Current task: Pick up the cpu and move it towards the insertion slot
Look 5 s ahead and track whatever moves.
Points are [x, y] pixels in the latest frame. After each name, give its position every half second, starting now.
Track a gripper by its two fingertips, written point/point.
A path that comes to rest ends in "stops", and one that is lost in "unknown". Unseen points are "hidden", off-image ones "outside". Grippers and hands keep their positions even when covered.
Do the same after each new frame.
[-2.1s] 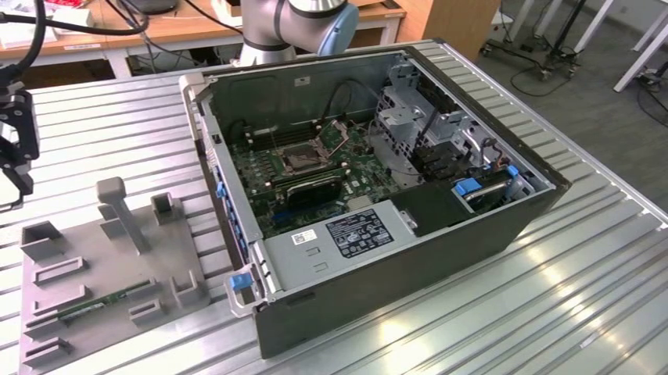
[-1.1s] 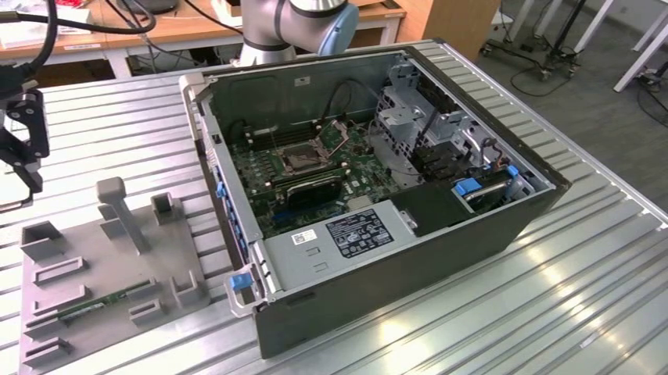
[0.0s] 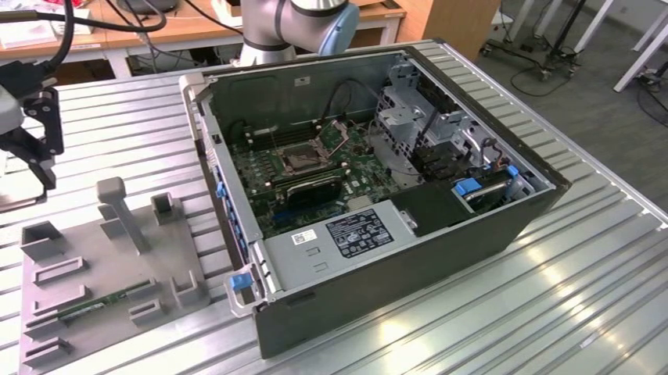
silver square CPU: [18, 191] [24, 189] [28, 188] [31, 188] [34, 187] [37, 187] [40, 186] [46, 185] [52, 183] [57, 182] [63, 181]
gripper: [119, 241]/[73, 254] [124, 239]/[79, 252] [128, 238]/[83, 251] [129, 238]/[84, 251] [130, 238]/[85, 251] [133, 237]/[88, 250] [138, 235]/[94, 248] [143, 234]/[100, 247] [148, 233]/[105, 245] [153, 232]/[110, 244] [157, 230]/[115, 242]

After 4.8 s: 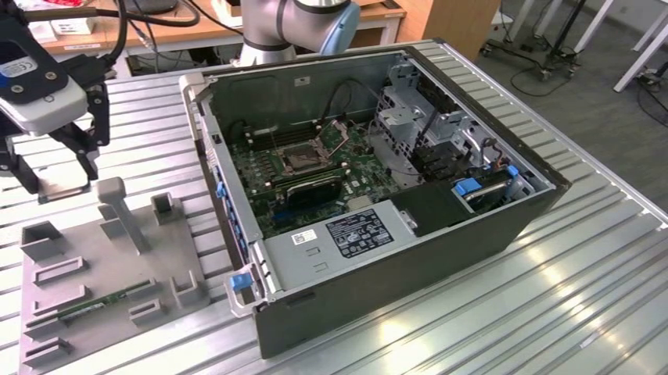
silver square CPU: [61, 181] [67, 180] [73, 178] [80, 176] [87, 175] [94, 173] [100, 172] [107, 171] [113, 170] [118, 168] [122, 167]
gripper: [155, 231]/[113, 243] [160, 230]/[118, 242] [166, 228]/[124, 240] [171, 227]/[129, 239] [176, 225]/[135, 237] [181, 224]/[141, 235] [186, 223]/[146, 234] [191, 221]/[152, 232] [196, 220]/[156, 231] [200, 219]/[161, 230] [203, 218]/[165, 229]

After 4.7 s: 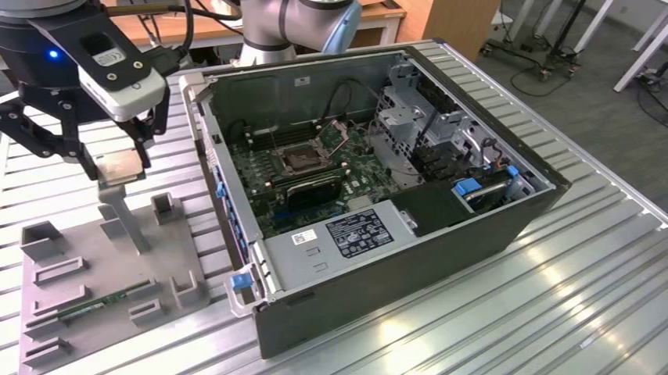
silver square CPU: [120, 168] [124, 167] [127, 166] [127, 166] [127, 165] [128, 164] [128, 164] [134, 162] [139, 161] [144, 160] [151, 159]
gripper: [201, 218]/[162, 229] [205, 217]/[166, 228] [206, 217]/[168, 228] [206, 216]/[168, 227] [206, 215]/[167, 226] [206, 215]/[168, 226] [209, 215]/[170, 225] [213, 214]/[175, 224] [217, 212]/[180, 223] [222, 211]/[185, 222] [228, 209]/[191, 220]

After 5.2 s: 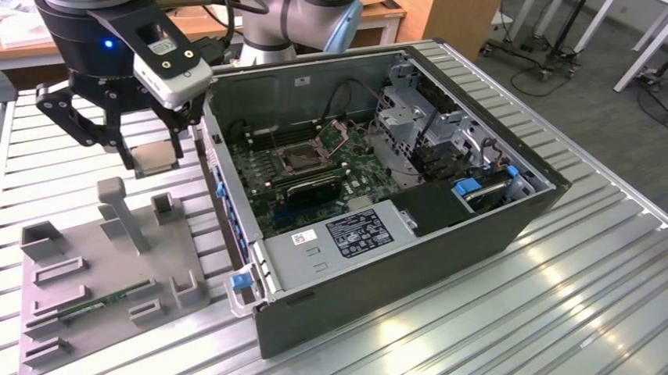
silver square CPU: [155, 158] [162, 156] [169, 155] [176, 153] [184, 151] [191, 150] [198, 148] [206, 147] [212, 145] [217, 144] [223, 143]
gripper: [230, 209]/[194, 219] [236, 207]/[200, 217] [242, 205]/[207, 216] [249, 204]/[214, 214] [255, 202]/[220, 212] [261, 201]/[226, 210] [266, 199]/[233, 209] [272, 198]/[239, 207] [277, 196]/[245, 205] [283, 195]/[250, 204] [287, 193]/[255, 203]

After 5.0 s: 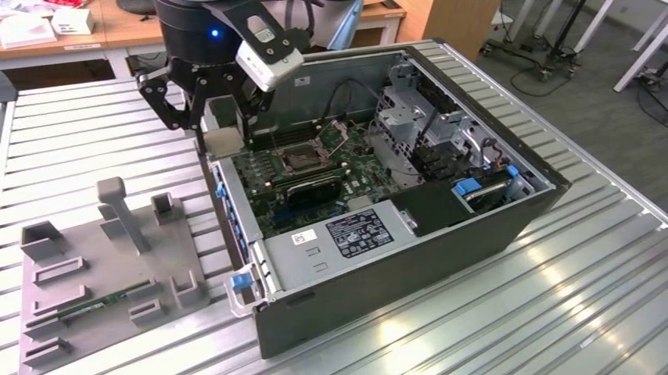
silver square CPU: [223, 143] [228, 141] [233, 140] [238, 139] [243, 138] [249, 136] [255, 135] [260, 134] [265, 133] [270, 132] [274, 131]
gripper: [287, 193]/[255, 203] [292, 192]/[260, 201] [296, 191]/[265, 200] [300, 190]/[269, 199] [304, 189]/[274, 198] [309, 188]/[278, 196] [313, 186]/[283, 195] [318, 185]/[288, 194] [322, 184]/[293, 192] [325, 183]/[296, 192] [329, 182]/[300, 190]

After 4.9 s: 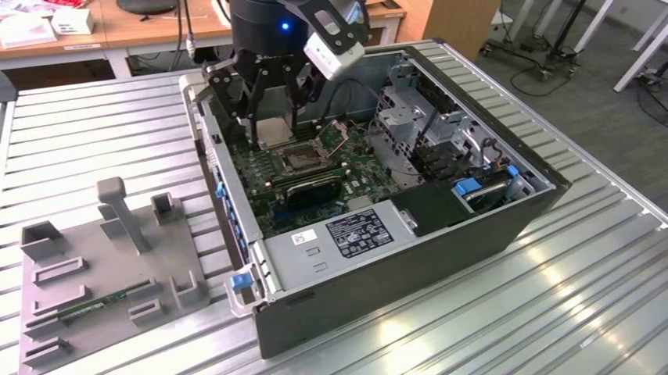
silver square CPU: [273, 131] [277, 131] [279, 130] [281, 130] [283, 129] [289, 128] [295, 127] [301, 126] [306, 125] [309, 124] [312, 123]
gripper: [328, 182]/[299, 191] [331, 182]/[303, 190] [333, 181]/[304, 189] [334, 181]/[305, 189] [335, 181]/[306, 189] [338, 180]/[310, 188] [344, 178]/[316, 186] [351, 176]/[323, 184] [356, 175]/[329, 183] [361, 174]/[334, 181] [365, 173]/[339, 180]

